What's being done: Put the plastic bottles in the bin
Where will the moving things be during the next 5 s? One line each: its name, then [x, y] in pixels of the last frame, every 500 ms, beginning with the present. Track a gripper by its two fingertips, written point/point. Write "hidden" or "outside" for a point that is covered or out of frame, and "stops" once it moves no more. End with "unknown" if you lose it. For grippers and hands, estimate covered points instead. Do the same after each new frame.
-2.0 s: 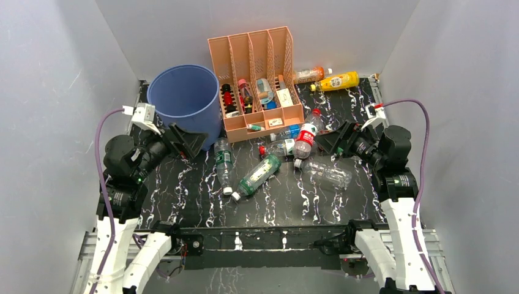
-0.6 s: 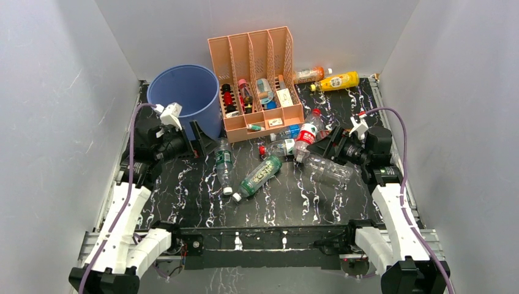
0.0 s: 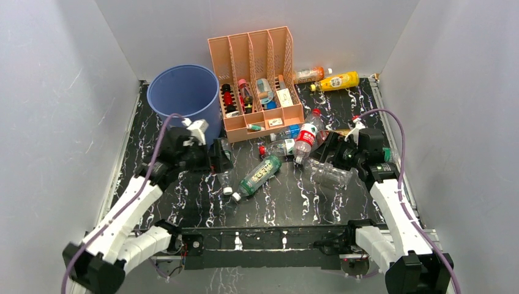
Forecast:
clear bottle with dark green label: [224, 165] [224, 165] [224, 164] [224, 163] [228, 154] [218, 101] [206, 55] [172, 75] [182, 105] [183, 110] [182, 110]
left gripper: [220, 173]/[233, 166] [221, 180]/[236, 178] [219, 178]/[237, 179] [215, 176]/[233, 178] [217, 170]/[233, 173] [207, 131]/[226, 131] [197, 89]/[217, 89] [169, 95]/[188, 91] [175, 109]/[196, 102] [181, 133]/[198, 114] [191, 157]/[207, 141]
right gripper: [312, 154]/[332, 166] [314, 155]/[333, 166] [314, 155]/[333, 166] [312, 155]/[333, 167] [312, 156]/[333, 168] [312, 156]/[333, 168] [312, 156]/[333, 168] [314, 155]/[336, 169] [313, 154]/[336, 169] [312, 152]/[332, 165] [307, 145]/[327, 156]

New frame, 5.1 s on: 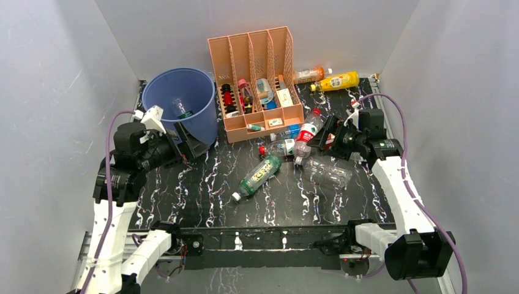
green bottle with white cap: [258, 176] [258, 176] [258, 176] [258, 176] [258, 176] [258, 176] [260, 177] [264, 179] [267, 173] [265, 122] [214, 58]
left gripper: [193, 161]/[209, 146] [189, 173]/[206, 156] [184, 188]/[202, 168] [187, 197]/[204, 179] [215, 188]/[230, 179] [243, 180]/[255, 180] [251, 180]/[266, 188] [253, 180]/[268, 190] [255, 176]/[270, 185] [246, 141]/[263, 149] [202, 84]/[222, 83]
right gripper: [307, 144]/[326, 153] [311, 148]/[329, 159] [314, 155]/[333, 166] [309, 156]/[328, 167] [307, 161]/[326, 169] [305, 165]/[324, 171] stops

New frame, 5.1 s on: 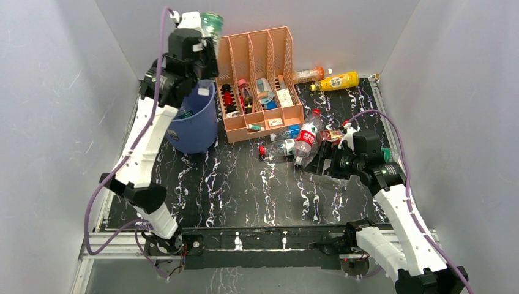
blue bin: [181, 109] [181, 110] [183, 111] [183, 111] [184, 111] [185, 111] [185, 111] [182, 111] [167, 111] [158, 114] [149, 117]
clear bottle with dark green label: [182, 110] [183, 111] [184, 112] [184, 112] [185, 112] [185, 112] [185, 112] [182, 112] [166, 112] [156, 115] [146, 119]
green bottle with white cap: [208, 50] [179, 69] [189, 96] [197, 104] [201, 104] [204, 105] [205, 105] [202, 104] [186, 101] [176, 103] [166, 105]
left gripper: [197, 77]/[217, 76] [173, 87]/[191, 83] [178, 107]/[197, 102] [175, 108]/[195, 101] [163, 104]/[183, 97] [152, 101]/[170, 93] [152, 106]/[169, 100] [147, 111]/[156, 107] [136, 112]/[144, 107] [129, 114]/[138, 107] [122, 116]/[132, 108]
right gripper: [305, 168]/[324, 175] [304, 158]/[323, 164] [303, 142]/[322, 147] [303, 133]/[321, 138] [300, 132]/[320, 137] [298, 131]/[319, 136] [299, 135]/[318, 139] stops

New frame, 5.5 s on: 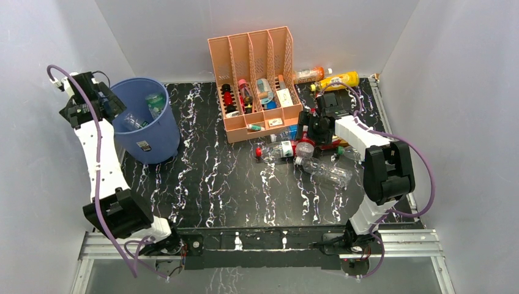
red-capped bottle with red label: [307, 136] [302, 136] [296, 136] [295, 135] [294, 134] [294, 131] [294, 128] [296, 134] [296, 131] [290, 127] [276, 133]
left gripper: [114, 118]/[126, 108] [128, 118]/[141, 106] [142, 119]/[157, 103] [183, 128]/[200, 117] [228, 140]/[247, 134] [248, 145]/[266, 141] [259, 147]/[275, 146] [260, 148]/[276, 146] [263, 149]/[279, 148] [269, 149]/[284, 151] [267, 145]/[282, 151]
right gripper: [296, 138]/[315, 142] [283, 134]/[301, 135] [269, 129]/[287, 128] [284, 131]/[300, 132] [304, 133]/[318, 139] [308, 128]/[322, 140] [306, 120]/[320, 140] [302, 121]/[314, 141] [300, 117]/[314, 129] [292, 108]/[307, 118] [279, 114]/[297, 123]

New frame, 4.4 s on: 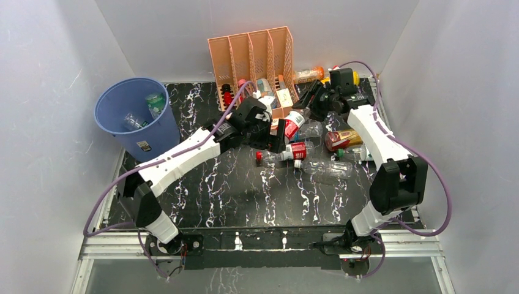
red-capped bottle with red label: [293, 125] [276, 133] [275, 133] [222, 97] [149, 73] [137, 111] [127, 120] stops
clear unlabelled bottle: [325, 167] [325, 167] [325, 167] [325, 167] [325, 167] [325, 167] [325, 167] [325, 167] [325, 167] [317, 182] [308, 189]
left gripper: [269, 149]/[284, 151] [267, 146]/[282, 151] [265, 144]/[279, 150] [217, 116]/[232, 116] [146, 86]/[164, 79] [128, 96]/[148, 87] [130, 91]/[148, 81] [217, 112]/[234, 108] [241, 137]/[256, 133] [248, 149]/[263, 147] [255, 156]/[269, 156]
right gripper: [294, 106]/[310, 117] [279, 114]/[297, 122] [279, 111]/[296, 123] [295, 105]/[312, 117] [309, 111]/[326, 123] [306, 120]/[325, 132] [308, 123]/[326, 134] [315, 142]/[333, 151] [319, 148]/[334, 155] [317, 161]/[333, 166] [303, 176]/[322, 179]

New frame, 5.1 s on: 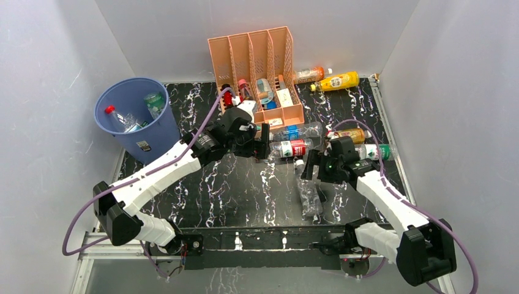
clear unlabelled bottle: [307, 189] [304, 196] [298, 186] [289, 161] [282, 152] [278, 156] [273, 160] [272, 161] [266, 156] [247, 135] [177, 94]
left gripper: [256, 157]/[270, 157] [258, 159]/[271, 160] [260, 164]/[273, 164] [263, 166]/[281, 163] [266, 164]/[286, 158] [263, 162]/[281, 154] [259, 160]/[272, 150] [260, 160]/[274, 150] [257, 153]/[268, 144] [239, 124]/[254, 115] [159, 86]/[175, 74]
right gripper: [302, 178]/[320, 180] [294, 201]/[316, 203] [291, 192]/[309, 195] [283, 173]/[300, 178] [275, 167]/[292, 173] [270, 171]/[287, 176] [265, 177]/[282, 181] [261, 179]/[279, 182] [258, 176]/[277, 180] [260, 174]/[286, 179] [269, 180]/[295, 185]

